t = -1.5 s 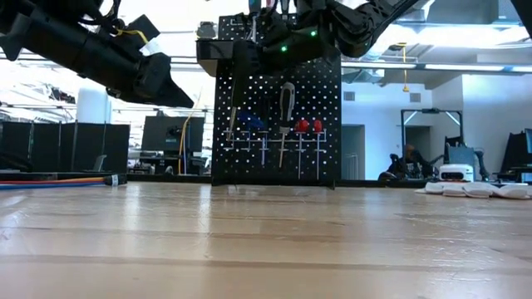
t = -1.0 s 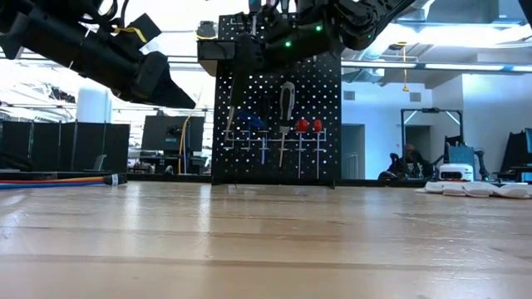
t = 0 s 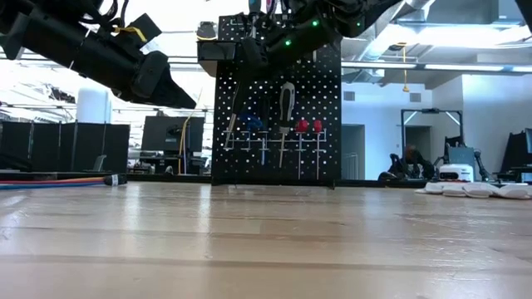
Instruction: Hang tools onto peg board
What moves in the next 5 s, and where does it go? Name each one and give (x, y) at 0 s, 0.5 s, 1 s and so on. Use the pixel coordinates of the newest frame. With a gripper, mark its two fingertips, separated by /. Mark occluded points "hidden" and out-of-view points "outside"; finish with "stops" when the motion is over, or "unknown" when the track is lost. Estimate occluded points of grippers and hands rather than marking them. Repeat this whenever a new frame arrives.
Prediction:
black-handled screwdriver: (239, 99) (241, 96) (243, 92) (244, 89) (243, 89) (241, 89) (247, 104) (244, 110) (245, 111) (245, 116) (246, 119)
robot's left gripper: (181, 104)/(194, 105) (182, 104)/(194, 105) (182, 105)/(194, 107) (197, 107)/(206, 113) (216, 93)/(227, 101) (225, 90)/(237, 97) (224, 94)/(236, 101) (207, 93)/(216, 104) (215, 104)/(223, 118) (258, 92)/(265, 107) (264, 96)/(271, 107)
robot's right gripper: (236, 78)/(242, 79) (237, 80)/(243, 81) (241, 74)/(248, 74) (240, 68)/(247, 69) (238, 66)/(244, 69) (235, 63)/(242, 67) (242, 78)/(248, 81) (258, 64)/(261, 66) (302, 73)/(299, 74) (362, 53)/(357, 54) (367, 46)/(362, 47)

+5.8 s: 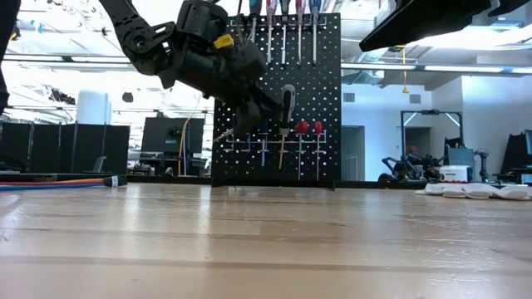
black-handled screwdriver: (247, 121) (248, 121) (249, 120) (251, 114) (255, 103) (259, 78) (255, 69) (256, 71) (263, 74) (257, 72) (244, 73)
robot's left gripper: (269, 105)/(273, 118) (266, 101)/(270, 111) (268, 98)/(271, 104) (273, 90)/(275, 96) (277, 74)/(279, 81) (276, 39)/(280, 46) (272, 36)/(275, 43) (269, 42)/(273, 50) (209, 68)/(214, 90) (162, 71)/(168, 87) (162, 71)/(168, 87)
robot's right gripper: (366, 46)/(361, 47) (365, 46)/(361, 47) (365, 46)/(361, 48) (337, 66)/(337, 65) (310, 70)/(318, 68) (291, 35)/(302, 39) (275, 35)/(283, 40) (277, 38)/(282, 41) (275, 32)/(280, 34) (261, 44)/(267, 46) (253, 42)/(259, 43)

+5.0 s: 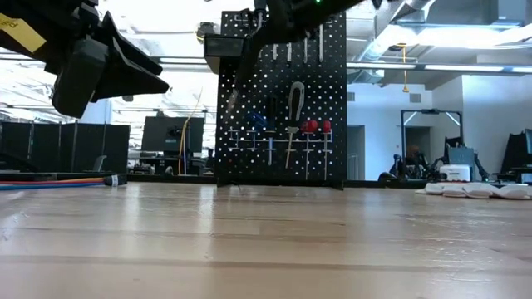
black-handled screwdriver: (244, 73) (249, 80) (251, 85) (251, 85) (252, 85) (253, 89) (251, 93) (245, 116) stops
robot's right gripper: (253, 42)/(259, 43) (259, 50)/(265, 50) (260, 53)/(266, 54) (260, 47)/(265, 48) (262, 54)/(267, 57) (262, 52)/(267, 56) (258, 51)/(264, 56) (258, 59)/(263, 62) (256, 74)/(262, 76) (260, 99)/(271, 105) (245, 91)/(261, 97)

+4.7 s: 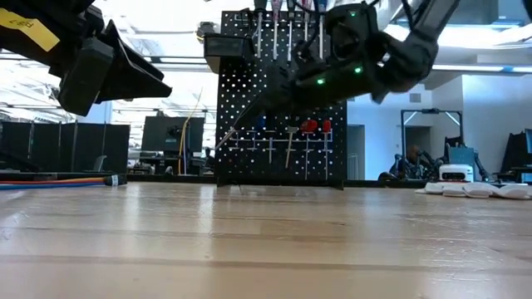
black-handled screwdriver: (247, 115) (244, 115) (246, 102) (248, 93) (247, 94) (247, 95) (248, 94) (250, 91) (250, 91) (250, 91) (254, 101)
robot's right gripper: (253, 104)/(269, 109) (246, 87)/(262, 91) (248, 86)/(256, 87) (249, 56)/(256, 57) (248, 53)/(254, 55) (248, 66)/(253, 68) (250, 67)/(255, 69) (250, 64)/(255, 66) (251, 65)/(256, 67) (250, 64)/(255, 67) (247, 61)/(253, 64)

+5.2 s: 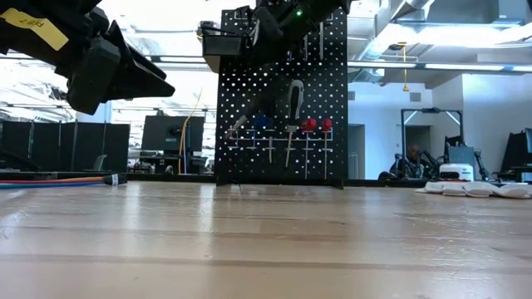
black-handled screwdriver: (256, 105) (194, 115) (222, 112) (249, 110) (233, 108) (213, 109) (227, 108) (207, 109) (214, 109) stops
robot's left gripper: (166, 78)/(174, 92) (166, 78)/(174, 92) (133, 87)/(144, 89) (138, 105)/(155, 119) (175, 95)/(177, 120) (143, 98)/(149, 115) (124, 100)/(129, 108) (125, 100)/(130, 107) (125, 104)/(129, 111) stops
robot's right gripper: (247, 61)/(254, 64) (264, 54)/(268, 57) (328, 64)/(325, 69) (366, 65)/(360, 73) (294, 91)/(293, 89) (212, 104)/(219, 84) (217, 111)/(224, 94) (214, 95)/(216, 89) (211, 110)/(216, 89) (204, 106)/(207, 91) (205, 108)/(208, 95)

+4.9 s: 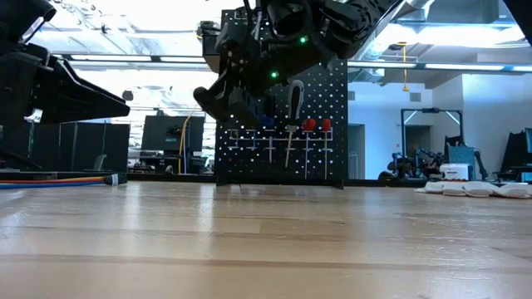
black-handled screwdriver: (215, 109) (209, 109) (202, 109) (206, 107) (218, 105) (209, 99) (224, 80) (219, 79) (248, 62) (270, 61) (261, 73)
robot's right gripper: (206, 109)/(209, 95) (205, 93)/(207, 89) (197, 88)/(201, 79) (202, 114)/(203, 91) (196, 115)/(199, 94) (200, 99)/(202, 89) (213, 59)/(220, 56) (212, 56)/(220, 56) (214, 23)/(222, 25) (282, 34)/(288, 40) (254, 50)/(261, 54)

